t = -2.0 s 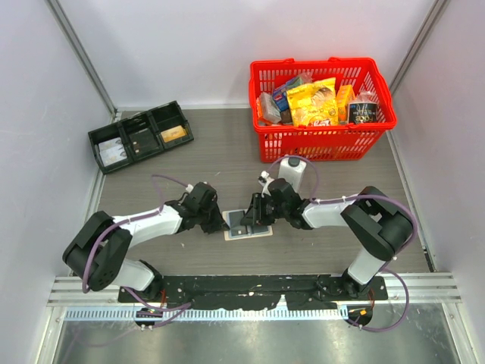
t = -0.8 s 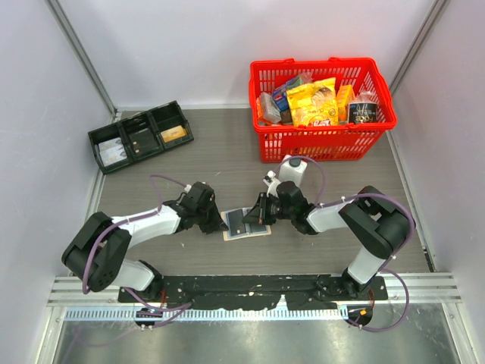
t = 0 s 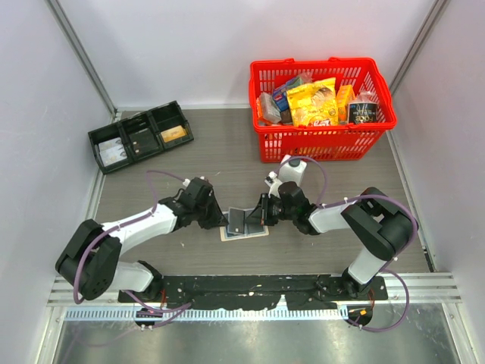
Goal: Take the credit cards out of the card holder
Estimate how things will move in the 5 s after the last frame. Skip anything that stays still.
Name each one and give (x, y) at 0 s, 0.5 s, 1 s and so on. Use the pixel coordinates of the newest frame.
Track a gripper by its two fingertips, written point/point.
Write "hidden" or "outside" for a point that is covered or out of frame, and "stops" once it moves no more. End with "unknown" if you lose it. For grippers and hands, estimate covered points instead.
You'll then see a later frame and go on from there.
first black credit card: (236, 221) (235, 221) (235, 221) (236, 221) (238, 221) (239, 220) (240, 220) (242, 220) (244, 220) (242, 220) (247, 219)
robot's right gripper: (246, 221)/(246, 221) (244, 221)/(248, 221) (242, 219)/(249, 220) (241, 219)/(247, 219) (243, 219)/(245, 219) (245, 217)/(247, 217) (245, 217)/(246, 217) (250, 218)/(250, 218) (251, 218)/(252, 219) (249, 218)/(249, 218) (255, 215)/(255, 215)

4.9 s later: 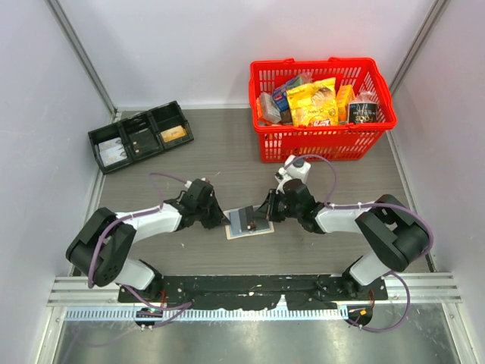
first black credit card: (247, 219) (249, 220) (249, 220) (247, 219) (249, 213) (257, 197) (260, 183) (260, 174) (257, 175) (247, 175) (244, 194)
robot's left gripper: (229, 222)/(229, 222) (234, 216)/(235, 215) (239, 224)/(239, 224) (240, 224)/(240, 224) (240, 225)/(240, 225) (231, 220)/(239, 216) (231, 192)/(247, 184) (248, 183)/(258, 179) (256, 180)/(256, 180) (241, 181)/(241, 181) (237, 198)/(237, 198)
robot's right gripper: (254, 215)/(255, 215) (256, 216)/(256, 216) (254, 217)/(254, 217) (250, 217)/(252, 217) (250, 219)/(250, 219) (261, 201)/(261, 201) (263, 181)/(263, 181) (263, 175)/(263, 176) (264, 176)/(264, 176) (255, 181)/(268, 179) (255, 188)/(263, 174)

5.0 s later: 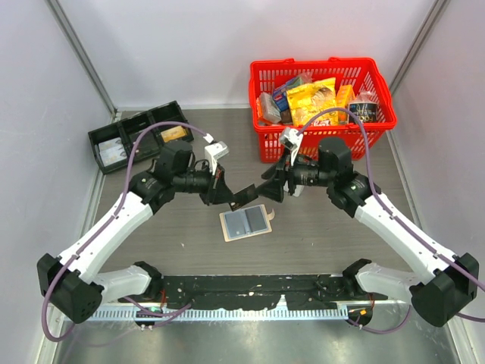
first black credit card: (243, 196) (241, 205) (239, 203) (236, 194) (232, 178) (233, 169) (224, 163) (198, 154) (157, 150) (143, 144) (142, 139)
robot's left gripper: (236, 199)/(236, 199) (233, 206)/(233, 206) (232, 207)/(232, 208) (210, 181)/(229, 191) (220, 179)/(232, 176) (228, 171)/(232, 168) (233, 167)/(233, 167) (205, 155)/(205, 155) (154, 150)/(154, 150) (142, 133)/(142, 133) (138, 131)/(138, 131)
robot's right gripper: (255, 190)/(262, 176) (249, 201)/(250, 189) (246, 202)/(246, 202) (249, 184)/(249, 184) (245, 171)/(245, 171) (244, 170)/(244, 170) (243, 169)/(243, 169) (249, 173)/(253, 179) (264, 176)/(283, 175) (306, 168)/(334, 166) (315, 172)/(345, 171)

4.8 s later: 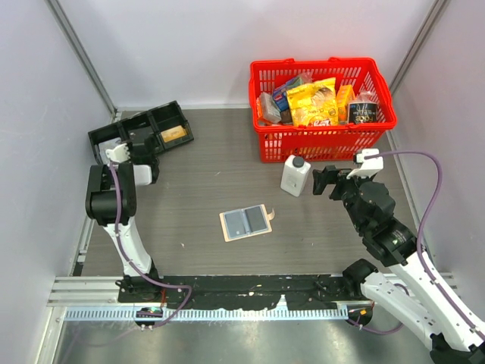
robot's left gripper: (140, 133)/(140, 133) (140, 131)/(140, 131) (144, 139)/(140, 127) (150, 144)/(143, 123) (186, 153)/(198, 133) (182, 194)/(205, 184) (178, 213)/(200, 204) (182, 217)/(204, 208) (188, 218)/(208, 208) (200, 218)/(216, 209) (231, 213)/(232, 212)
robot's right gripper: (314, 171)/(344, 170) (315, 174)/(345, 172) (316, 173)/(346, 172) (310, 171)/(338, 169) (285, 190)/(308, 184) (249, 219)/(267, 207) (233, 230)/(247, 219) (232, 234)/(245, 223) (234, 229)/(240, 224) (241, 223)/(245, 222) (240, 224)/(244, 222)

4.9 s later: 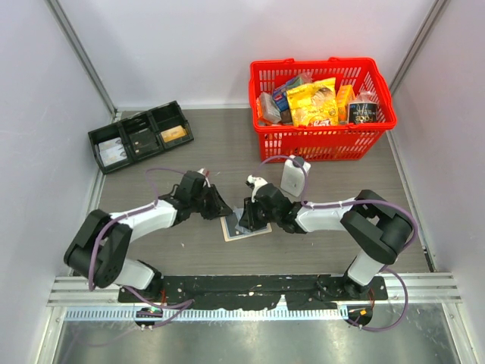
robot's left gripper: (230, 212)/(232, 211) (234, 219)/(234, 219) (234, 220)/(234, 220) (258, 208)/(259, 208) (245, 204)/(249, 203) (235, 222)/(235, 222) (234, 223)/(234, 223) (228, 223)/(229, 223) stops
robot's right gripper: (240, 224)/(244, 222) (252, 218)/(256, 217) (255, 214)/(269, 209) (258, 205)/(273, 200) (252, 209)/(263, 205) (248, 219)/(253, 217) (249, 217)/(254, 216) (244, 219)/(248, 218) (246, 223)/(250, 223) (240, 226)/(244, 226) (247, 224)/(251, 224)

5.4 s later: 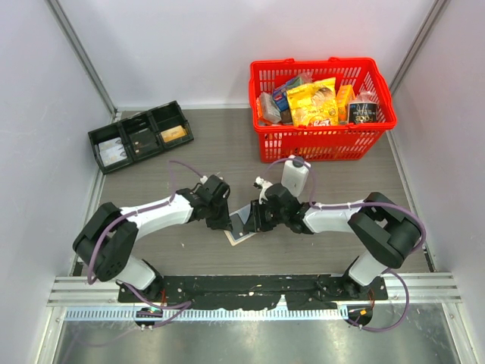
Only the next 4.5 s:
beige card holder with clear sleeves: (246, 222) (246, 223) (245, 223) (241, 222) (236, 228) (235, 228) (234, 228) stops
second black credit card: (236, 227) (236, 227) (236, 227) (232, 227) (225, 228) (224, 228) stops
robot's left gripper: (230, 228)/(232, 228) (230, 231)/(230, 231) (230, 231)/(230, 231) (225, 231)/(225, 231) (214, 230)/(217, 229) (214, 231)/(216, 231) (210, 228)/(212, 228) (211, 233)/(211, 233) stops
robot's right gripper: (244, 229)/(248, 228) (243, 231)/(247, 230) (238, 228)/(241, 228) (227, 227)/(231, 226) (223, 234)/(229, 232) (220, 234)/(228, 232) (219, 234)/(227, 232) (217, 233)/(225, 232) (216, 228)/(221, 228) (224, 226)/(226, 226)

